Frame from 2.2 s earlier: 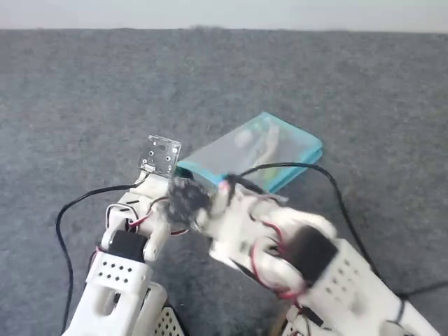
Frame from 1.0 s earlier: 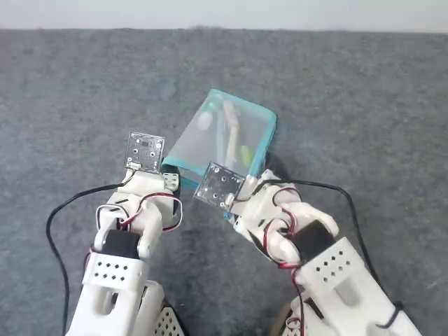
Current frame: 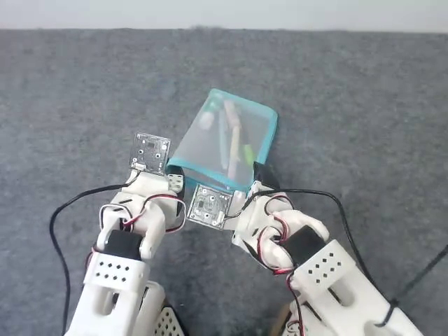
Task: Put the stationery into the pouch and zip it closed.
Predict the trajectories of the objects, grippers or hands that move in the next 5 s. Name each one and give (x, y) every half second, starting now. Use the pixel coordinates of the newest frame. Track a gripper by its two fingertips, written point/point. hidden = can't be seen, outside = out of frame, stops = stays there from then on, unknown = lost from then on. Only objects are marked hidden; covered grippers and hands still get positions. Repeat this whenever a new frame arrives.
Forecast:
blue-trimmed mesh zipper pouch: (225, 144) (226, 143) (227, 143) (219, 134) (217, 133) (215, 127) (211, 130) (211, 134) (205, 129) stops
left gripper: (169, 166)/(173, 167) (171, 166)/(175, 167) (173, 167)/(177, 167) (160, 152)/(170, 150) (85, 143)/(113, 134) (154, 165)/(187, 168) (199, 178)/(236, 191) (203, 178)/(209, 180) (180, 171)/(185, 171) stops
right gripper: (234, 190)/(255, 162) (239, 183)/(252, 167) (243, 176)/(249, 171) (244, 165)/(249, 162) (244, 164)/(249, 160) (245, 153)/(250, 150) (239, 158)/(244, 155) (238, 168)/(244, 164) (258, 171)/(281, 158) (230, 196)/(260, 171) (212, 194)/(239, 158)

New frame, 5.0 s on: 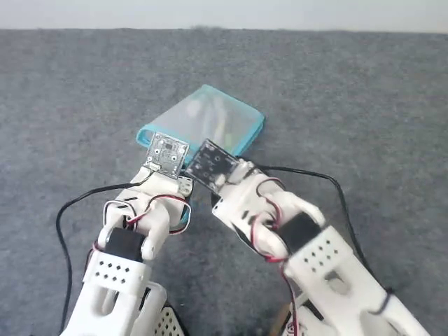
blue-trimmed mesh zipper pouch: (205, 129) (206, 130) (207, 128) (216, 126) (204, 126) (207, 128) (220, 133) (213, 132) (207, 131) (204, 131) (201, 131)
left gripper: (180, 171)/(185, 171) (183, 174)/(188, 174) (186, 171)/(190, 172) (182, 171)/(187, 172) (164, 165)/(169, 165) (175, 168)/(180, 169) (203, 186)/(208, 187) (189, 179)/(194, 181) (178, 174)/(183, 175) (174, 170)/(179, 171) (170, 167)/(175, 168)
right gripper: (212, 194)/(239, 158) (203, 178)/(231, 145) (209, 169)/(225, 151) (228, 172)/(234, 165) (259, 167)/(266, 161) (242, 181)/(260, 166) (237, 195)/(270, 169) (224, 195)/(255, 165) (212, 193)/(241, 162) (206, 191)/(233, 158) (200, 188)/(226, 154)

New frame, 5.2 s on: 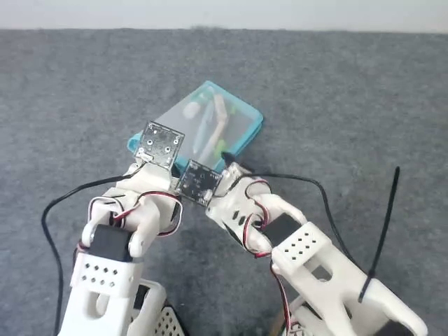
blue-trimmed mesh zipper pouch: (199, 131) (197, 124) (196, 124) (197, 133) (206, 140) (208, 143) (206, 143) (205, 141) (204, 139) (211, 139) (210, 137)
left gripper: (169, 165)/(174, 167) (166, 163)/(171, 164) (162, 162)/(167, 164) (169, 166)/(173, 168) (195, 178)/(199, 180) (203, 181)/(207, 183) (199, 179)/(203, 181) (198, 179)/(203, 181) (198, 179)/(202, 181) (189, 170)/(193, 172) (174, 159)/(179, 160)
right gripper: (198, 187)/(223, 152) (197, 169)/(208, 155) (212, 168)/(225, 154) (226, 179)/(252, 154) (238, 182)/(274, 149) (237, 185)/(276, 149) (228, 189)/(265, 151) (223, 180)/(245, 154) (217, 171)/(225, 157) (225, 170)/(231, 164) (227, 176)/(237, 168)

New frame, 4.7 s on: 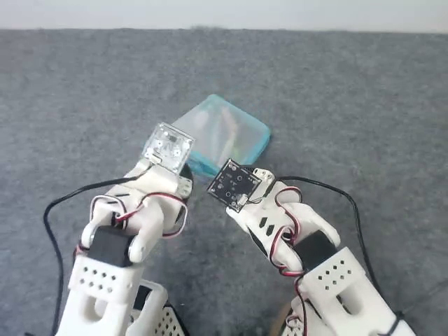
blue-trimmed mesh zipper pouch: (216, 139) (207, 136) (206, 136) (204, 136) (202, 138) (203, 141) (208, 149) (224, 160) (239, 165) (247, 159) (248, 155)
left gripper: (181, 162)/(186, 164) (170, 157)/(175, 158) (168, 156)/(173, 157) (166, 161)/(171, 162) (166, 166)/(170, 167) (178, 177)/(182, 179) (179, 177)/(183, 179) (175, 172)/(179, 173) (175, 172)/(180, 174) (177, 172)/(182, 173) (171, 170)/(176, 171)
right gripper: (230, 170)/(235, 165) (226, 180)/(238, 169) (205, 193)/(226, 160) (192, 189)/(216, 154) (191, 186)/(215, 154) (196, 182)/(213, 158) (208, 179)/(218, 168) (220, 184)/(227, 179) (232, 189)/(237, 184) (252, 179)/(257, 175) (266, 173)/(272, 169)

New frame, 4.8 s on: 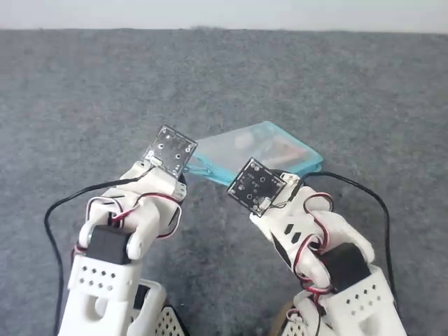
blue-trimmed mesh zipper pouch: (251, 156) (246, 153) (232, 157) (210, 170) (246, 162) (263, 162) stops
left gripper: (178, 171)/(183, 173) (163, 167)/(168, 169) (151, 166)/(156, 167) (152, 170)/(156, 171) (186, 167)/(193, 169) (184, 152)/(212, 160) (168, 144)/(215, 159) (150, 144)/(193, 151) (138, 142)/(178, 145) stops
right gripper: (262, 174)/(268, 170) (270, 171)/(276, 167) (279, 172)/(288, 164) (285, 180)/(307, 163) (282, 200)/(312, 176) (280, 203)/(311, 181) (282, 201)/(311, 180) (295, 190)/(316, 179) (304, 183)/(319, 178) (307, 178)/(318, 175) (309, 173)/(316, 172)

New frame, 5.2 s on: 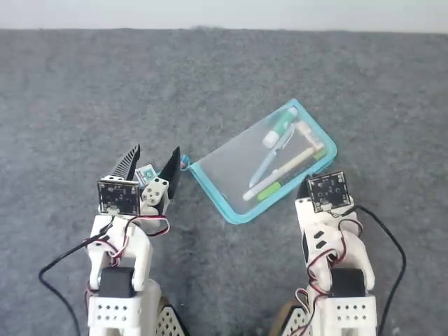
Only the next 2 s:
left gripper: (139, 144)/(179, 146) (145, 199)/(186, 210) stops
right gripper: (308, 175)/(314, 174) (329, 213)/(346, 206) (346, 226)/(355, 224) (354, 230)/(361, 229) (354, 230)/(361, 229)

